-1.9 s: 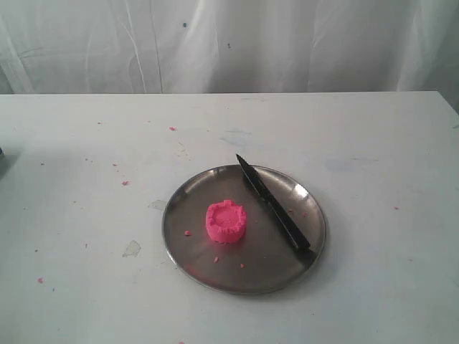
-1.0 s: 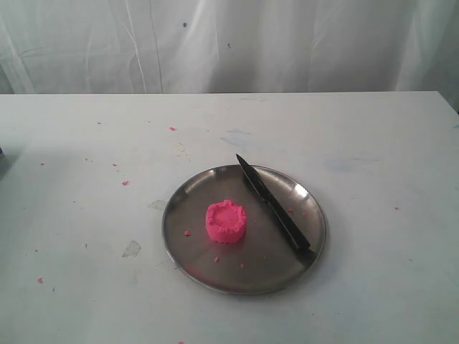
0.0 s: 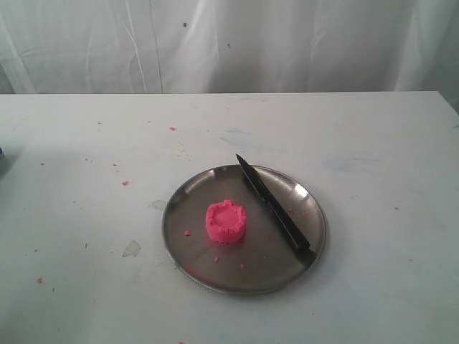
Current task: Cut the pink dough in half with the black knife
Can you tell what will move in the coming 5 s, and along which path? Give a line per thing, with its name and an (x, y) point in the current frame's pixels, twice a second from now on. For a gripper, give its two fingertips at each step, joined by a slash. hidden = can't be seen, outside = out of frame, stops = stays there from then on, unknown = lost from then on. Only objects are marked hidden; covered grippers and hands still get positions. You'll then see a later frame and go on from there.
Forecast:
robot's right gripper: outside outside outside outside outside outside (382, 178)/(382, 178) (417, 169)/(417, 169) (294, 208)/(294, 208) (272, 232)/(294, 219) (272, 239)/(293, 226)

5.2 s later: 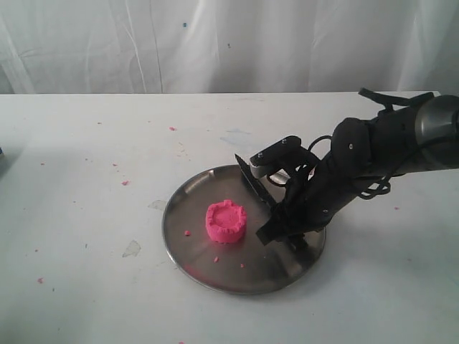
black knife: (270, 203) (270, 203) (257, 204) (266, 219) (285, 236) (294, 237) (303, 238) stops
robot's right gripper: (272, 237)/(293, 223) (273, 237)/(294, 223) (279, 237)/(291, 229) (288, 247)/(302, 239) (313, 268)/(326, 258) (338, 270)/(354, 262) (326, 272)/(342, 264) (318, 270)/(343, 258) (319, 217)/(337, 209) (443, 141)/(443, 141) (385, 193)/(385, 193)

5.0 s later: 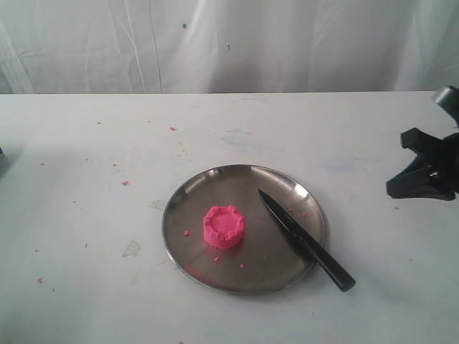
black knife: (303, 238) (303, 238) (304, 240) (304, 241) (298, 231) (294, 206) (290, 182) (267, 154) (226, 128) (259, 148) (292, 169)
robot's left gripper: outside outside outside outside outside outside outside outside outside (105, 146)/(107, 148) (169, 211)/(170, 213)
robot's right gripper: (385, 193)/(385, 193) (363, 225)/(367, 231) (343, 257)/(355, 269) (314, 272)/(327, 283) (312, 268)/(325, 280) (314, 273)/(326, 283) (315, 273)/(322, 280) (257, 183)/(263, 188) (247, 185)/(253, 188) (268, 204)/(276, 203) (309, 217)/(320, 215)

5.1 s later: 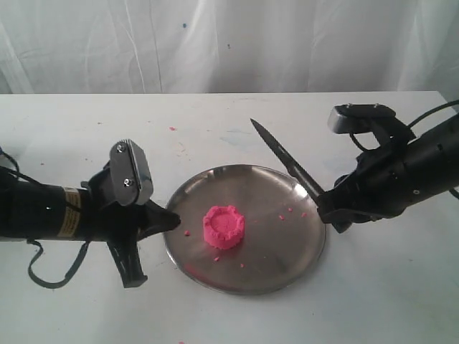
black knife: (298, 173) (287, 182) (278, 184) (277, 190) (272, 202) (262, 207) (259, 215) (255, 223) (254, 229) (254, 234) (254, 234)
robot's left gripper: (177, 223)/(178, 225) (190, 238)/(190, 241) (196, 233)/(197, 235) (204, 234)/(204, 236) (203, 224)/(204, 227) (183, 194)/(184, 196) (204, 186)/(205, 188) (201, 186)/(202, 189) (201, 187)/(202, 189) (205, 198)/(206, 200) (202, 207)/(203, 208)
robot's right gripper: (318, 218)/(329, 215) (304, 229)/(316, 224) (303, 225)/(315, 220) (302, 224)/(313, 220) (304, 247)/(314, 239) (294, 245)/(304, 237) (297, 258)/(305, 249) (288, 252)/(296, 242) (289, 259)/(297, 248) (291, 267)/(299, 256) (291, 268)/(299, 257)

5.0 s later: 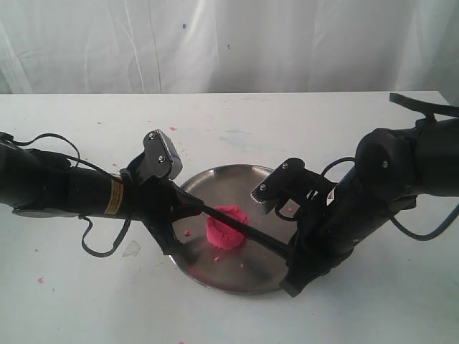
robot's left gripper: (202, 207)/(203, 208) (199, 188)/(201, 190) (187, 207)/(189, 209) (193, 179)/(195, 181) (203, 198)/(204, 199) (203, 198)/(205, 200) (202, 197)/(203, 199) (202, 202)/(203, 204) (205, 207)/(206, 209) (208, 191)/(209, 193) (208, 199)/(210, 201)

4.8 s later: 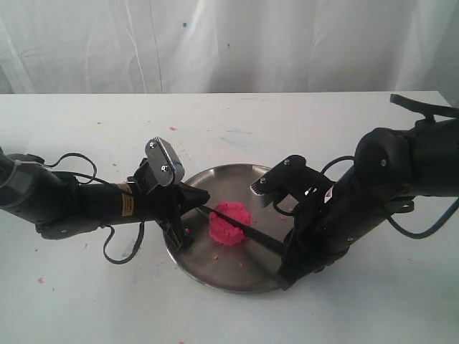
black knife: (253, 234) (253, 235) (253, 236) (252, 237) (252, 237) (251, 238) (250, 239) (248, 234) (247, 232) (243, 225) (243, 225)
robot's left gripper: (208, 198)/(209, 200) (208, 199)/(210, 201) (208, 199)/(210, 201) (208, 199)/(209, 201) (208, 199)/(209, 201) (206, 200)/(207, 202) (205, 199)/(206, 201) (209, 195)/(210, 197) (208, 196)/(209, 197) (205, 167)/(207, 169) (151, 50)/(153, 53)
robot's right gripper: (285, 266)/(294, 256) (286, 266)/(294, 256) (286, 267)/(294, 257) (286, 272)/(294, 262) (286, 276)/(294, 266) (284, 278)/(292, 268) (282, 277)/(291, 268) (278, 270)/(286, 261) (276, 269)/(285, 260) (274, 264)/(282, 255) (274, 263)/(282, 255)

